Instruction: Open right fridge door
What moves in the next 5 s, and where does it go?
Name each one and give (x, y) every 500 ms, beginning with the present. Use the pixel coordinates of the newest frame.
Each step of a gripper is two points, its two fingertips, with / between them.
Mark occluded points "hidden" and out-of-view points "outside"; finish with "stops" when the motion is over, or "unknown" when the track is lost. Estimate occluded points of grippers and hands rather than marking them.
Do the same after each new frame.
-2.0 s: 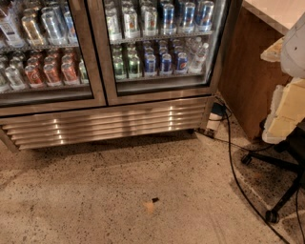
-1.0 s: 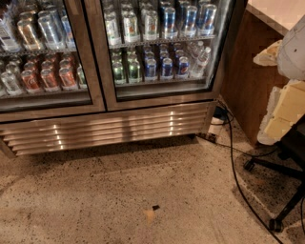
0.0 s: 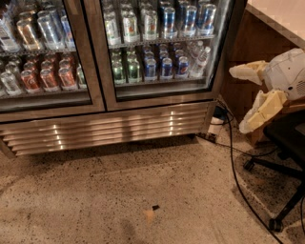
robot gripper: (230, 71)/(242, 131) (227, 70)/(239, 129) (225, 69)/(235, 127) (223, 68)/(232, 126) (223, 68)/(232, 126) (223, 68)/(232, 126) (223, 68)/(233, 126) (223, 69)/(232, 126) (221, 70)/(232, 126) (219, 71)/(231, 126) (211, 70)/(225, 123)

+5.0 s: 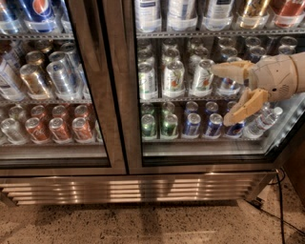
robot gripper: (211, 70)/(225, 123) (208, 69)/(221, 121) (193, 51)/(213, 118) (178, 42)/(204, 115) (178, 42)/(203, 115) (165, 37)/(192, 112) (136, 30)/(172, 107) (123, 28)/(162, 105) (127, 29)/(162, 106) (128, 32)/(159, 106) (122, 38)/(150, 106)

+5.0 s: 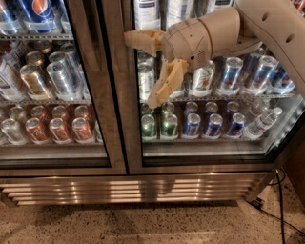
robot gripper: (122, 38)/(150, 106) (120, 34)/(149, 104) (119, 31)/(145, 98) (116, 27)/(139, 93) (105, 21)/(128, 93) (103, 27)/(131, 94) (114, 21)/(131, 92) (107, 22)/(124, 91) (106, 22)/(113, 82) (106, 22)/(104, 71) (106, 22)/(100, 57)

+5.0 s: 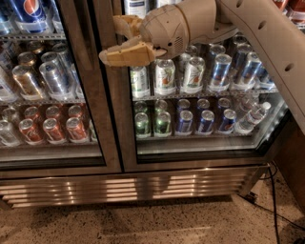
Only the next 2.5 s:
robot gripper: (106, 22)/(100, 57) (108, 22)/(101, 56) (114, 20)/(102, 56) (101, 27)/(100, 56) (116, 20)/(102, 56) (149, 156)/(101, 58)

